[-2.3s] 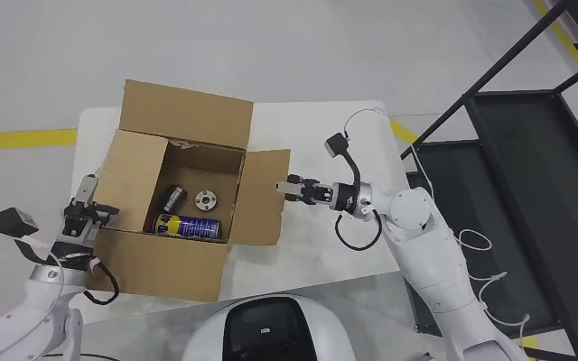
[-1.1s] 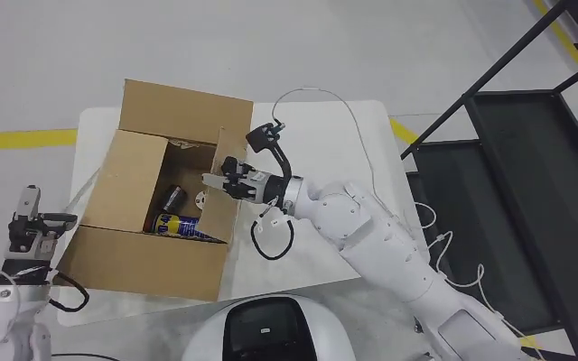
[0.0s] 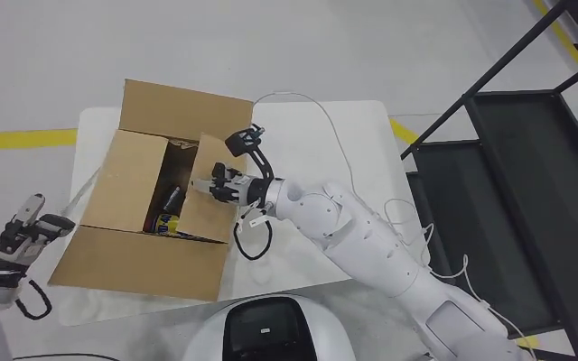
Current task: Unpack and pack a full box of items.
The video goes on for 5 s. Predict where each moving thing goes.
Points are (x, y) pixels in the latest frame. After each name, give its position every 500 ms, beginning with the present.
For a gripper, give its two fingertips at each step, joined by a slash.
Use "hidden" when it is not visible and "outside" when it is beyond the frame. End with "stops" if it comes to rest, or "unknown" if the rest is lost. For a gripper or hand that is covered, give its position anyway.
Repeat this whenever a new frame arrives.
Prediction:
brown cardboard box: (164, 190) (182, 192) (198, 199) (198, 199) (198, 199) (198, 199) (198, 199) (197, 199) (197, 199) (197, 205) (197, 209)
clear packing tape strip: (82, 192) (92, 195) (97, 209) (96, 213) (96, 213) (96, 213) (96, 213) (96, 213) (96, 213) (94, 217) (94, 218)
blue and yellow spray can: (186, 227) (205, 225) (224, 225) stops
black cylinder: (172, 199) (185, 200) (201, 205) stops
robot's left gripper: (66, 212)/(36, 196) (109, 206)/(89, 186) (123, 222)/(104, 206) (48, 197)/outside (5, 174)/outside outside outside outside outside (1, 184)/outside (10, 184)/outside
robot's right gripper: (189, 184)/(210, 173) (193, 180)/(217, 169) (200, 181)/(228, 169) (203, 178)/(231, 167) (222, 154)/(257, 135) (222, 153)/(258, 134) (222, 90)/(260, 92) (232, 86)/(266, 95) (218, 95)/(247, 100) (223, 103)/(240, 105) (222, 124)/(239, 118)

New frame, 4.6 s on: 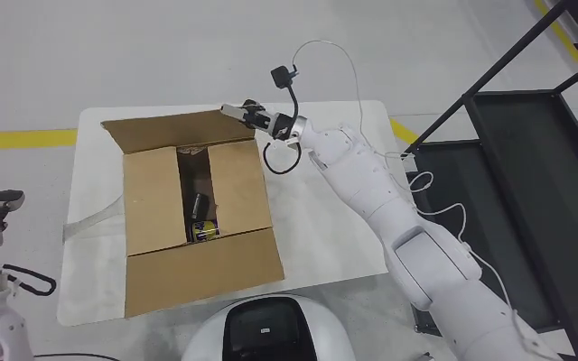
brown cardboard box: (197, 206) (197, 209) (197, 212) (197, 214) (197, 216) (197, 218) (197, 218) (197, 218) (197, 218) (196, 215) (194, 206)
robot's left gripper: (4, 184)/outside (11, 184)/outside (17, 186)/outside (18, 185)/outside (19, 187)/outside (27, 190)/outside (21, 192)/outside stops
robot's right gripper: (223, 108)/(240, 108) (224, 124)/(241, 117) (230, 126)/(242, 114) (221, 148)/(239, 136) (219, 164)/(233, 155) (211, 196)/(225, 178) (212, 207)/(228, 184) (227, 225)/(238, 213) (257, 236)/(275, 240) (252, 281)/(270, 278) (247, 256)/(251, 249)

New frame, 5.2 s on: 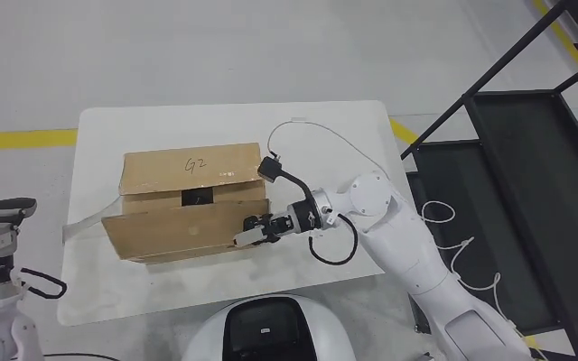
robot's left gripper: (17, 191)/outside (14, 192)/outside (10, 190)/outside (9, 189)/outside (9, 189)/outside (9, 189)/outside (11, 192)/outside (12, 238)/outside (85, 238)/(34, 216) (93, 230)/(35, 206) (92, 223)/(45, 200)
robot's right gripper: (238, 242)/(243, 233) (215, 227)/(233, 220) (204, 198)/(209, 196) (210, 187)/(210, 187) (210, 183)/(211, 183) (206, 177)/(206, 177) (193, 178)/(199, 174) (194, 201)/(215, 173) (205, 200)/(222, 170) (200, 200)/(218, 169) (203, 197)/(223, 168)

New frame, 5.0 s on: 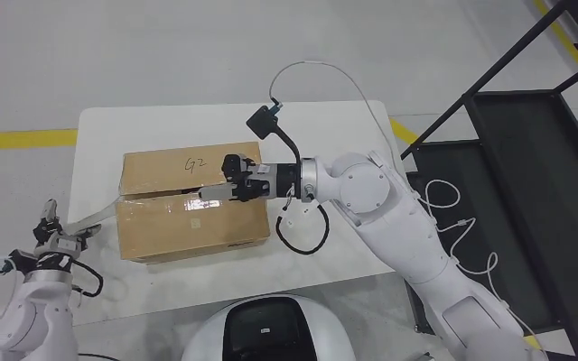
clear packing tape strip: (93, 219) (85, 215) (80, 215) (79, 215) (76, 214) (73, 212) (70, 211) (56, 202) (56, 190) (112, 180) (141, 185)
robot's left gripper: (92, 223)/(45, 200) (54, 220)/(27, 209) (36, 223)/(10, 214) (32, 227)/(8, 220) (43, 229)/(17, 222) (42, 225)/(18, 217) (17, 220)/(17, 220) outside outside (115, 173)/(114, 173) (158, 170)/(158, 170)
robot's right gripper: (203, 197)/(223, 168) (199, 196)/(219, 168) (199, 199)/(217, 169) (199, 201)/(217, 169) (195, 201)/(215, 169) (197, 200)/(217, 168) (197, 200)/(217, 168) (193, 206)/(212, 172) (203, 205)/(219, 170) (225, 206)/(234, 171) (231, 209)/(240, 173)

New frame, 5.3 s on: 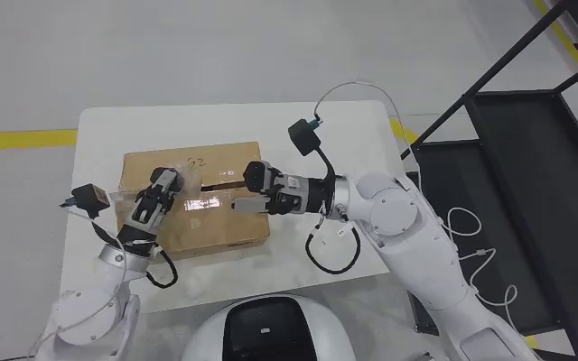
clear packing tape strip: (158, 188) (166, 189) (168, 189) (172, 188) (178, 189) (182, 190) stops
robot's left gripper: (174, 168)/(174, 168) (193, 166)/(193, 166) (208, 163)/(208, 163) (223, 160)/(225, 158) (235, 164)/(236, 163) (206, 180)/(219, 180) (110, 196)/(90, 196) (95, 199)/(59, 191) (111, 197)/(76, 187) (104, 197)/(67, 188) (104, 196)/(66, 186)
robot's right gripper: (236, 209)/(244, 173) (237, 209)/(245, 174) (237, 209)/(245, 175) (248, 208)/(254, 175) (256, 207)/(260, 174) (250, 211)/(255, 178) (231, 210)/(240, 177) (222, 217)/(233, 184) (215, 193)/(239, 174) (226, 168)/(256, 163) (220, 165)/(248, 164)

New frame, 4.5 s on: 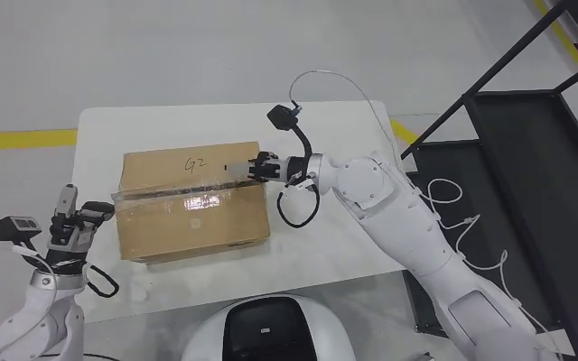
robot's left gripper: (104, 197)/(67, 188) (104, 196)/(66, 186) (105, 195)/(68, 185) (105, 196)/(70, 185) (109, 194)/(73, 184) (121, 194)/(87, 185) (118, 195)/(87, 186) (104, 189)/(63, 183) (135, 188)/(104, 181) (147, 192)/(121, 186) (151, 196)/(127, 191)
robot's right gripper: (226, 168)/(256, 163) (220, 165)/(248, 164) (226, 168)/(230, 168) (227, 176)/(227, 176) (241, 177)/(241, 177) (243, 177)/(243, 178) (251, 175)/(251, 175) (254, 178)/(254, 178) (230, 187)/(230, 187) (215, 179)/(216, 179) (196, 184)/(196, 184)

